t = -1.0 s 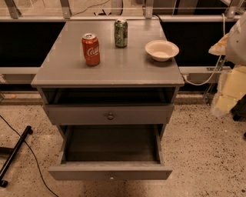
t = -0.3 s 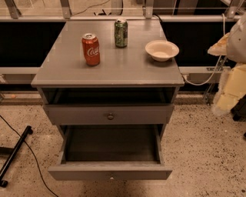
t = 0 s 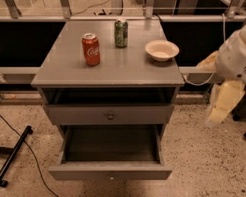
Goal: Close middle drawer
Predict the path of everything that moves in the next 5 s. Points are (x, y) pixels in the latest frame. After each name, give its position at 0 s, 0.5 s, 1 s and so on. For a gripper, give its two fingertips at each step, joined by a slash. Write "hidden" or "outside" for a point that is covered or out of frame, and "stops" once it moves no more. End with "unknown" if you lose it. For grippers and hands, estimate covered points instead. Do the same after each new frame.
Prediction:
robot gripper: (197, 67)/(209, 125) (179, 99)/(196, 154) (171, 113)/(188, 169) (170, 118)/(182, 168) (171, 122)/(179, 169) (170, 140)/(174, 169) (168, 162)/(170, 168) (167, 162)/(169, 168) (161, 170)/(163, 174) (152, 183)/(153, 187) (143, 193)/(144, 195)

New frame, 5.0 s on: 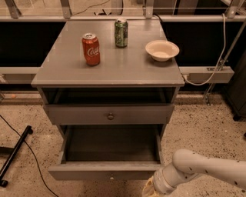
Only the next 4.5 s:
gray drawer with metal knob: (111, 149) (111, 149) (111, 149) (111, 147) (111, 143) (112, 138) (112, 135) (112, 132) (112, 128) (112, 126)
robot gripper: (143, 193)/(144, 195) (139, 192)/(140, 195) (135, 188)/(136, 191) (130, 182)/(132, 185) (128, 175)/(130, 179) (125, 171)/(127, 175) (120, 165)/(122, 168) (122, 160)/(123, 163) (123, 155)/(125, 158) (126, 152)/(127, 155)

